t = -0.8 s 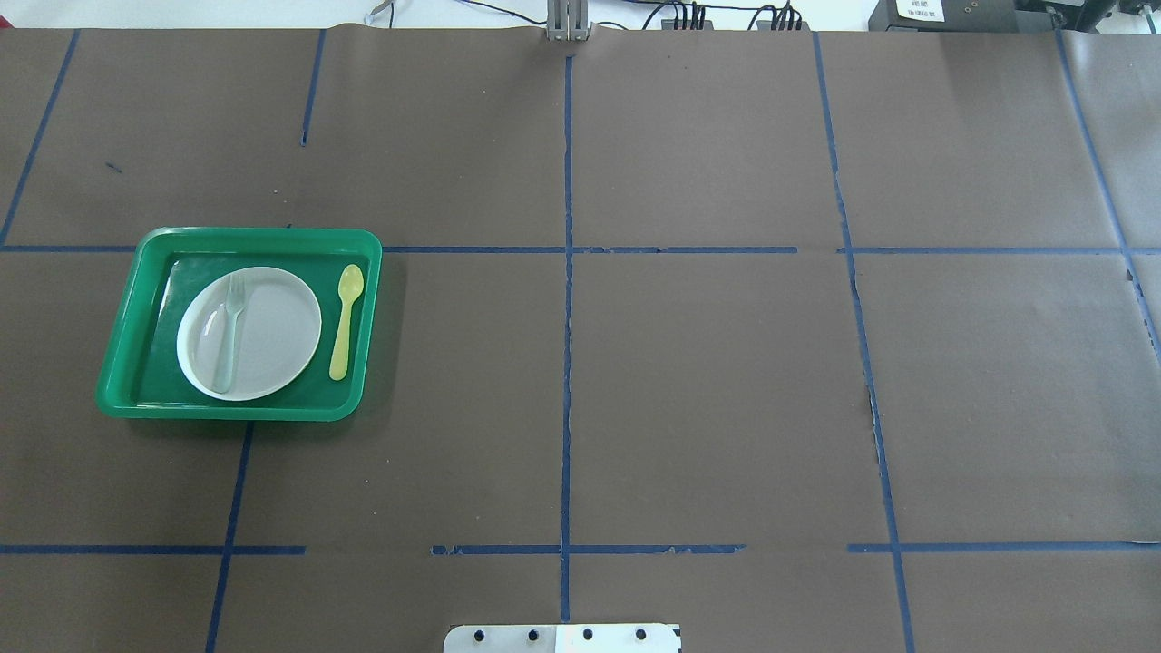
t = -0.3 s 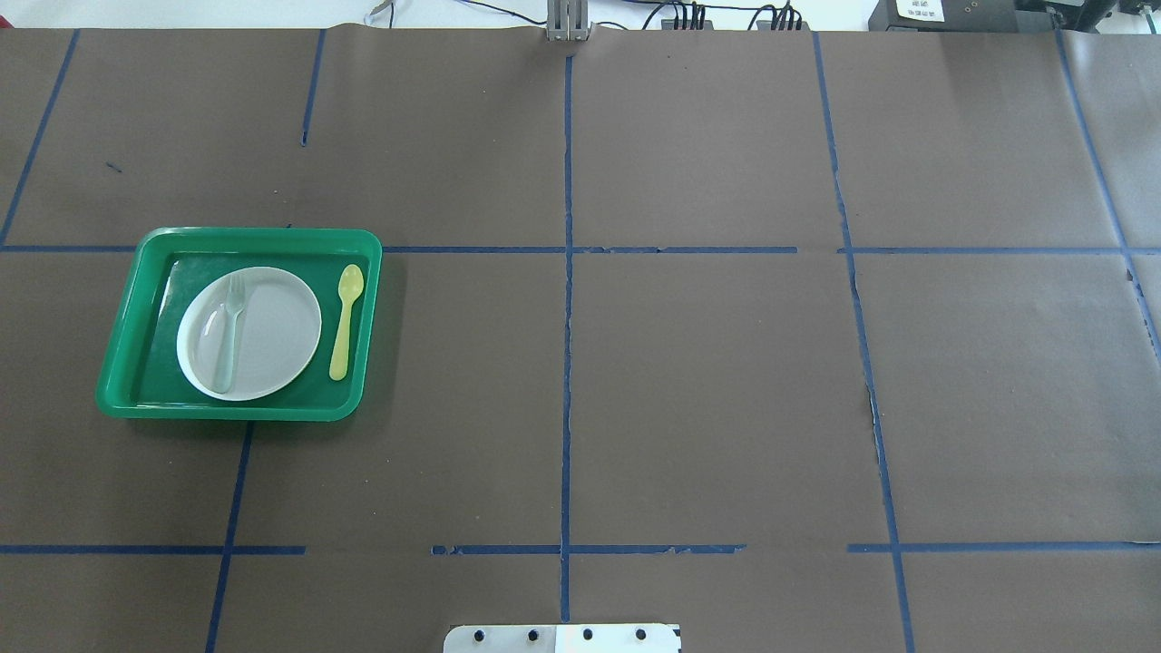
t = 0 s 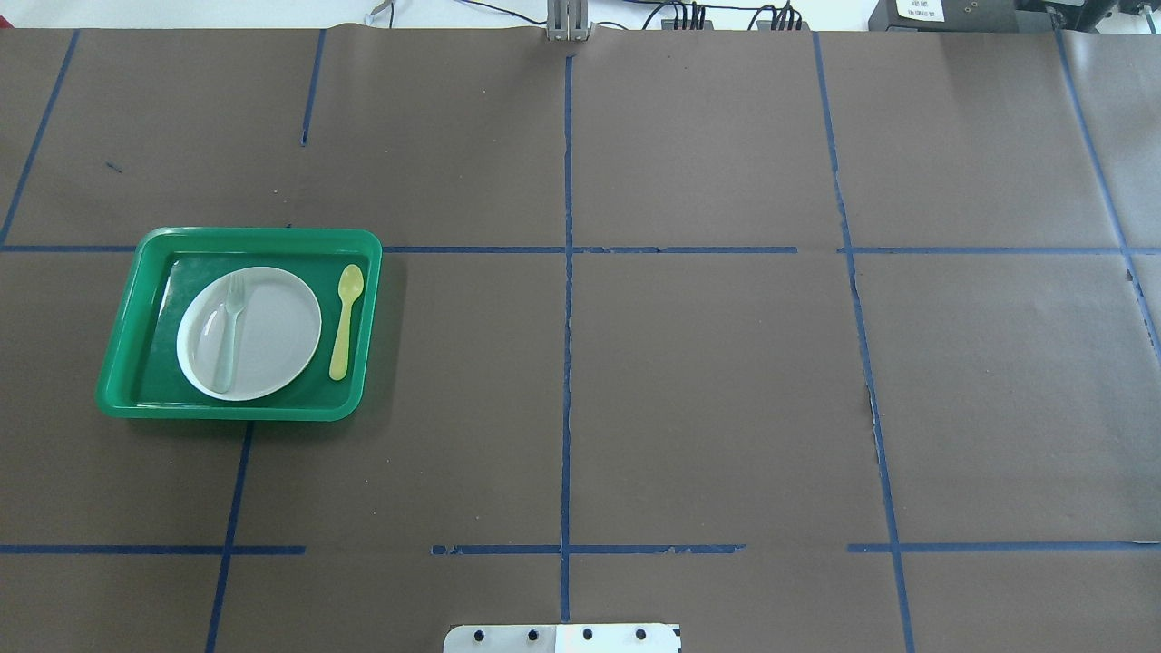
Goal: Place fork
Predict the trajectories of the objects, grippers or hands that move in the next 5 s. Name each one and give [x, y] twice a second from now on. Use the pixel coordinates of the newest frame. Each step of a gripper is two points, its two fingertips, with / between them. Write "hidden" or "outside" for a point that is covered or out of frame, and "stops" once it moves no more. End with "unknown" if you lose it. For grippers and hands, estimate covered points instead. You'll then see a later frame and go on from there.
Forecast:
pale green plastic fork: [230, 330] [230, 330] [230, 330] [230, 330] [230, 330] [230, 330] [230, 330] [221, 326] [206, 320] [190, 316] [163, 316]
robot's left gripper: outside outside [99, 274]/[170, 278] [166, 314]/[233, 313] [196, 333]/[258, 332] [199, 338]/[256, 338] [202, 345]/[255, 345] [222, 349]/[240, 349] [229, 351]/[242, 351] [172, 330]/[186, 331] [136, 331]/[149, 331]

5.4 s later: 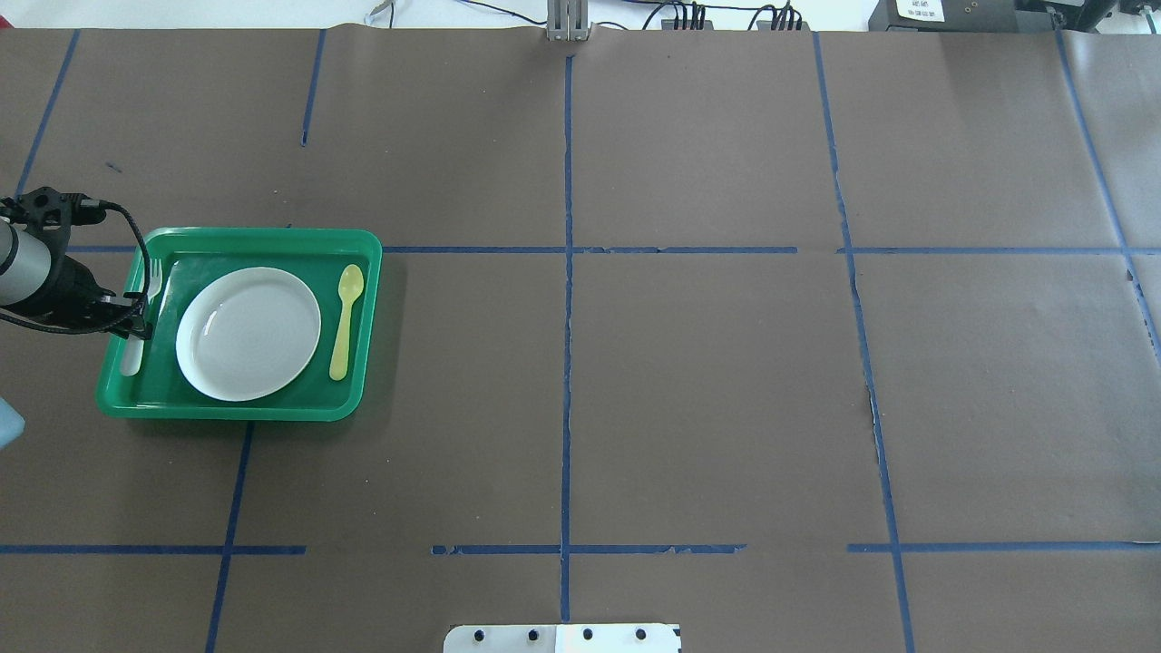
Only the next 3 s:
robot's left gripper: [136, 334]/[149, 333] [137, 334]/[150, 334] [123, 330]/[164, 329] [47, 290]/[114, 291] outside outside outside

